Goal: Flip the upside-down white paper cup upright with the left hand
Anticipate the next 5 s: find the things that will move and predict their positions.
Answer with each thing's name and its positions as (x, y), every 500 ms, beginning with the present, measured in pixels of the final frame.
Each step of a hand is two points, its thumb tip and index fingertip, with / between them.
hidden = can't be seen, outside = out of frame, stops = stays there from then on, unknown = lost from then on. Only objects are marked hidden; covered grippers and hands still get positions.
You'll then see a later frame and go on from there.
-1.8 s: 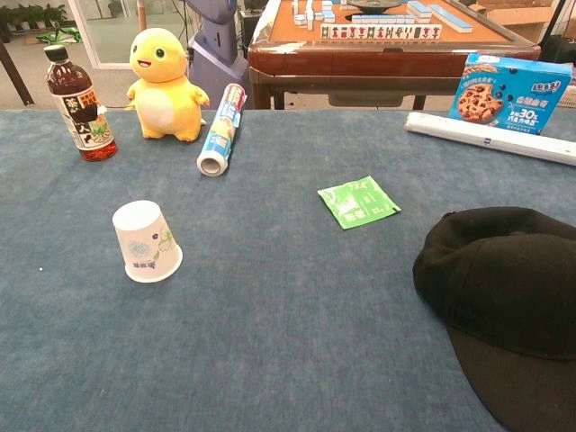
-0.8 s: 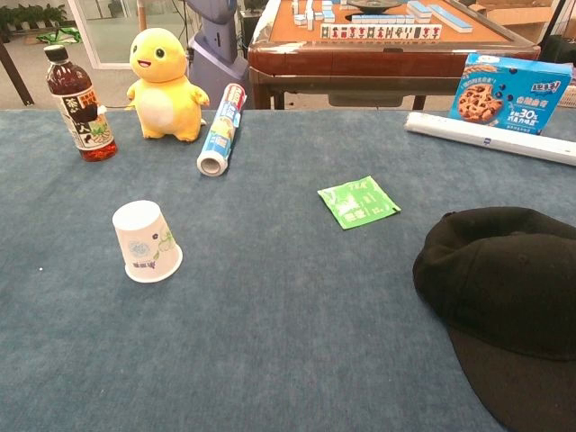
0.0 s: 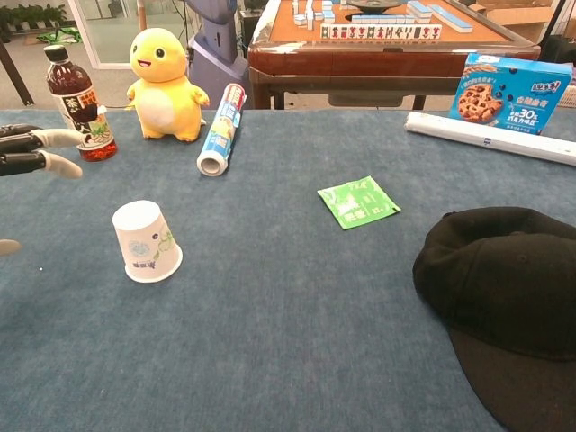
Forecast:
white paper cup: (147, 242) (147, 242) (147, 242) (147, 242) (147, 242) (142, 244) (136, 243) (121, 231) (89, 220) (62, 224) (49, 230)
five-fingered robot hand: (19, 246)/(80, 173) (67, 246)/(128, 177) (93, 248)/(155, 182) (111, 255)/(172, 191) (112, 252)/(168, 199) (112, 250)/(162, 206) (113, 248)/(152, 208) (101, 238)/(130, 197) (73, 228)/(87, 188) (49, 235)/(50, 196) (21, 241)/(39, 195)

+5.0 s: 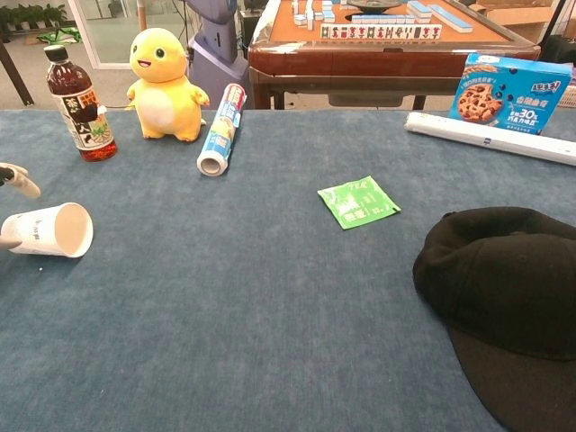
white paper cup: (49, 230) (49, 230) (49, 230) (49, 231) (47, 235) (48, 220) (32, 199) (28, 206) (24, 217) (21, 223) (21, 224)
five-fingered robot hand: (21, 241)/(39, 195) (23, 250)/(62, 188) (36, 250)/(80, 178) (43, 253)/(80, 197) (51, 249)/(73, 210) (50, 228)/(62, 191) (32, 199)/(35, 166) (23, 201)/(22, 172) (15, 213)/(14, 183) (3, 217)/(3, 185) outside

